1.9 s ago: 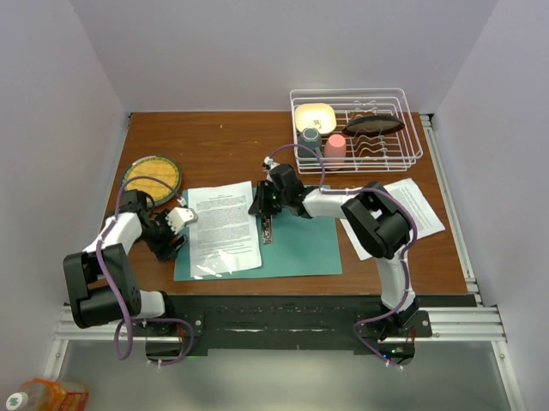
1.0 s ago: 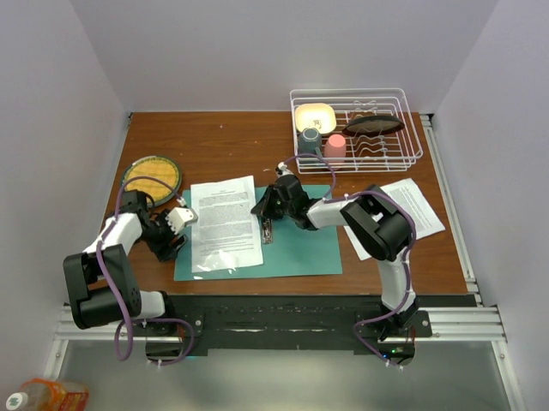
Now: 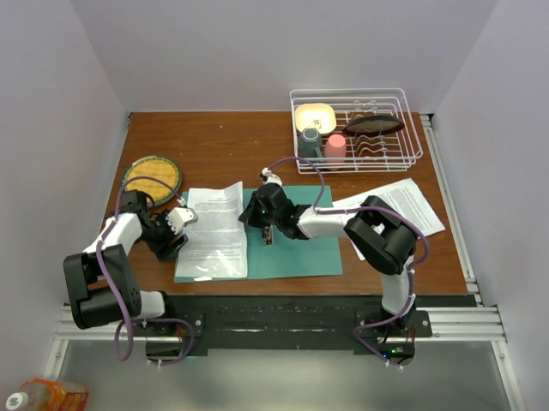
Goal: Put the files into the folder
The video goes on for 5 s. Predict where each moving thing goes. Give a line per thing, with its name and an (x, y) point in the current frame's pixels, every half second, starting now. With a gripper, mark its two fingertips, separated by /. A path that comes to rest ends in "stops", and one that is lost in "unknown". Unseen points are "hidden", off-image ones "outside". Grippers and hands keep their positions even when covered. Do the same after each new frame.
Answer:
printed paper sheet: (214, 232) (214, 235) (213, 235) (214, 235) (214, 235) (214, 235) (214, 235) (214, 235) (216, 222) (216, 217) (215, 216)
robot's left gripper: (167, 240)/(177, 256) (167, 240)/(177, 256) (167, 240)/(177, 256) (165, 238)/(176, 253) (163, 188)/(178, 206) (237, 204)/(245, 221) (250, 225)/(255, 233) (257, 238)/(259, 242) (261, 228)/(262, 230) (257, 225)/(259, 229) (256, 233)/(257, 235)
robot's right gripper: (241, 218)/(241, 218) (242, 223)/(242, 223) (238, 223)/(239, 223) (240, 222)/(255, 223) (283, 196)/(292, 196) (297, 222)/(297, 222) (279, 232)/(279, 232) (272, 241)/(272, 241) (272, 236)/(272, 236) (271, 233)/(271, 233) (270, 232)/(270, 232)

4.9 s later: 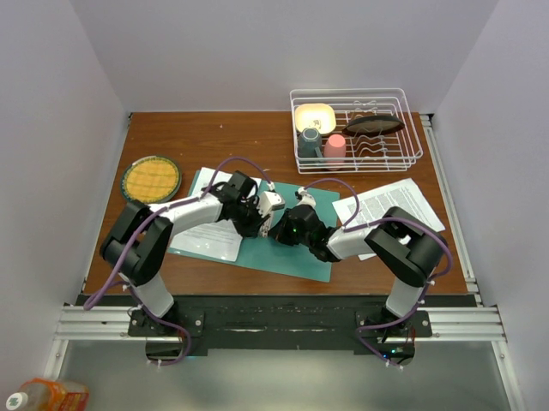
robot's left gripper: (256, 234)/(257, 236) (258, 232)/(259, 235) (259, 231)/(260, 233) (260, 231)/(261, 233) (261, 232)/(262, 233) (262, 229)/(263, 230) (266, 222)/(266, 222) (238, 204)/(239, 204) (239, 210)/(239, 211) (254, 229)/(255, 230) (257, 231)/(257, 232)
robot's right gripper: (270, 232)/(270, 232) (270, 232)/(270, 232) (270, 232)/(270, 232) (270, 232)/(270, 232) (270, 232)/(270, 232) (270, 230)/(270, 230) (270, 230)/(270, 230) (273, 231)/(273, 231) (308, 211)/(321, 216) (338, 204)/(350, 209) (337, 201)/(347, 206)

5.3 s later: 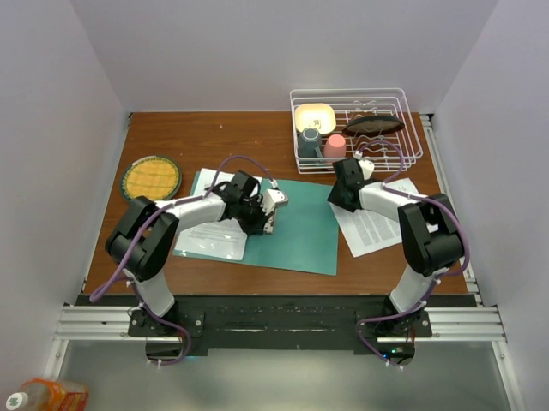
printed paper sheet: (383, 217) (372, 212) (349, 215) (332, 227) (326, 238) (324, 243) stops
robot's left gripper: (263, 233)/(263, 233) (262, 238)/(262, 238) (263, 238)/(263, 238) (261, 237)/(261, 237) (256, 229)/(256, 229) (277, 209)/(277, 210) (303, 229)/(303, 229) stops
robot's right gripper: (334, 200)/(344, 205) (318, 203)/(328, 205) (300, 216)/(309, 216) (284, 234)/(291, 233) (276, 254)/(284, 253) (320, 210)/(335, 215) (355, 230)/(370, 239) (352, 240)/(367, 249) (351, 238)/(359, 245) (351, 240)/(356, 244) (355, 244)/(355, 244)

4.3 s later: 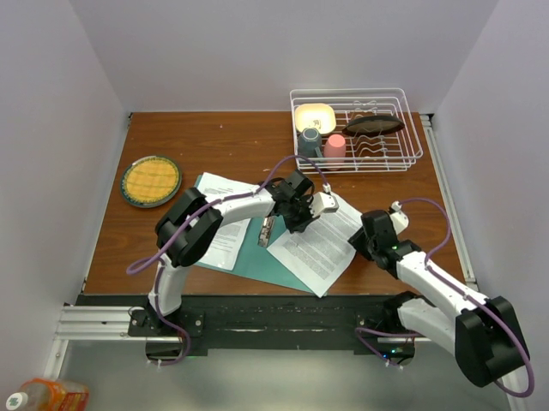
printed paper sheet: (323, 242) (322, 243) (321, 243) (314, 242) (307, 240) (305, 238) (303, 236) (300, 235) (297, 238) (296, 240) (295, 241)
robot's left gripper: (304, 231)/(304, 231) (304, 231)/(304, 231) (301, 223)/(301, 223) (289, 214)/(289, 214) (250, 208)/(250, 208) (260, 212)/(260, 213) (258, 214)/(258, 215) (256, 221)/(256, 221) (257, 227)/(257, 227) stops
robot's right gripper: (351, 238)/(357, 245) (354, 244)/(354, 244) (358, 238)/(358, 238) (354, 242)/(354, 242) (343, 238)/(343, 238) (339, 222)/(339, 222) (337, 221)/(337, 221) (334, 219)/(334, 219) (330, 224)/(330, 224) (332, 230)/(332, 230) (331, 231)/(331, 231)

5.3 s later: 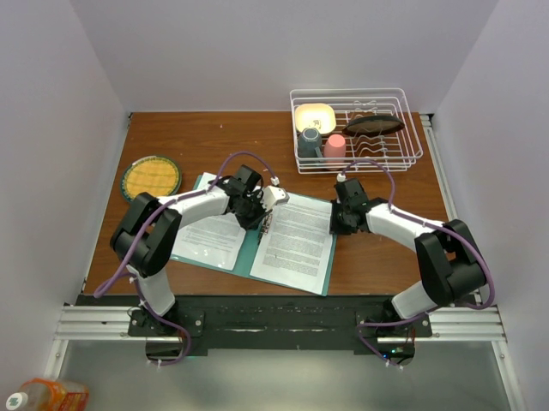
printed paper sheet: (214, 221) (214, 221) (214, 221) (214, 221) (208, 230) stops
robot's left gripper: (257, 228)/(257, 228) (257, 228)/(257, 228) (256, 229)/(256, 229) (255, 231)/(255, 231) (252, 234)/(252, 234) (253, 233)/(253, 233) (248, 222)/(248, 222) (241, 217)/(241, 217) (246, 208)/(248, 210) (248, 204)/(257, 212) (248, 204)/(259, 211)
robot's right gripper: (331, 231)/(331, 231) (326, 232)/(339, 233) (327, 227)/(340, 229) (325, 224)/(338, 227) (316, 209)/(328, 213) (317, 207)/(329, 210) (312, 197)/(320, 198) (285, 207)/(286, 208) (281, 218)/(281, 218) stops

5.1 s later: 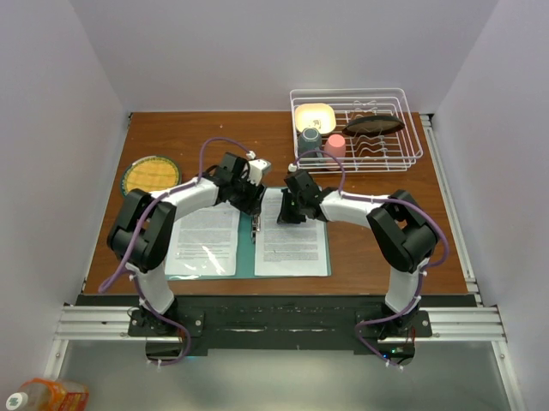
printed paper sheet: (204, 231) (202, 231) (202, 231) (202, 224) (200, 234) (201, 253) (201, 253) (201, 253) (201, 253) (205, 248) (207, 235)
robot's left gripper: (249, 204)/(260, 211) (250, 200)/(260, 206) (252, 203)/(258, 206) (257, 206)/(257, 206) (253, 207)/(254, 208) (251, 222)/(252, 223) (255, 229)/(256, 230) (258, 247)/(261, 253) (243, 221)/(247, 226) (237, 229)/(241, 232) (243, 218)/(248, 222)

